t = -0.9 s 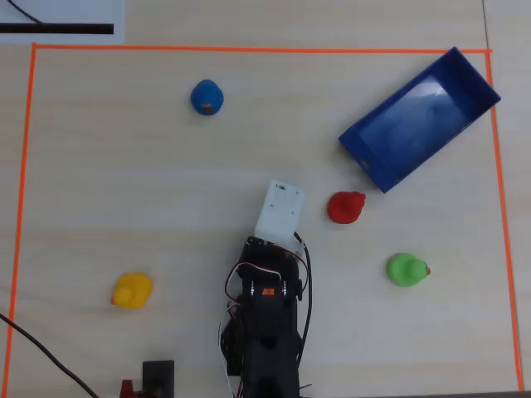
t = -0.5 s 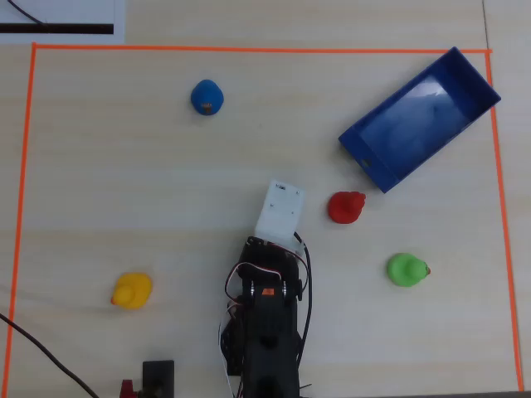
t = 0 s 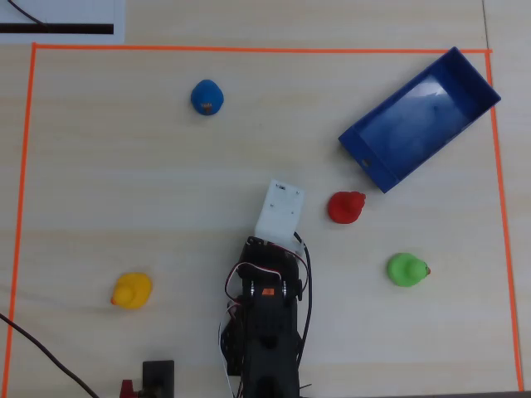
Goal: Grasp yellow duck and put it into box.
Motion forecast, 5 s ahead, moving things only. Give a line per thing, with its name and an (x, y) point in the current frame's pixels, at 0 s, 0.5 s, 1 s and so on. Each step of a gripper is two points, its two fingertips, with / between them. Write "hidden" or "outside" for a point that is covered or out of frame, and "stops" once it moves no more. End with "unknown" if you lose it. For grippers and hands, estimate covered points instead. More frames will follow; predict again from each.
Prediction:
gripper: (266, 245)/(264, 245) (266, 245)/(266, 245) (265, 242)/(262, 241) (256, 229)/(205, 217) (204, 248)/(145, 251) (165, 281)/(106, 291) (173, 280)/(119, 284) (168, 291)/(114, 297) (158, 291)/(104, 299) (155, 290)/(101, 298) (161, 288)/(111, 294)

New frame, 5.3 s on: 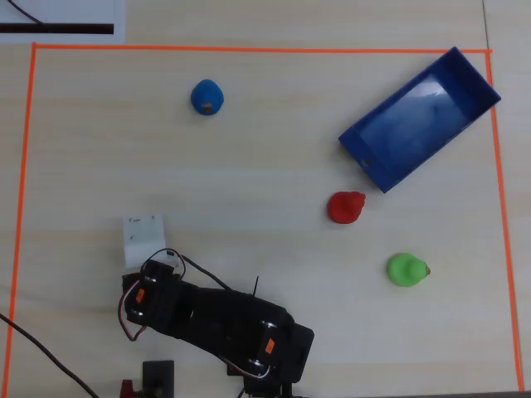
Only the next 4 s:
yellow duck: hidden hidden (320, 118) (422, 102) hidden (404, 123) (410, 122) stops
gripper: (161, 289)/(147, 290) (173, 242)/(167, 242) (346, 104)/(342, 101) (410, 127)/(407, 124) (407, 128)/(398, 120) (402, 139)/(388, 122) (273, 218)/(273, 218) (266, 245)/(266, 245) (266, 245)/(264, 244)

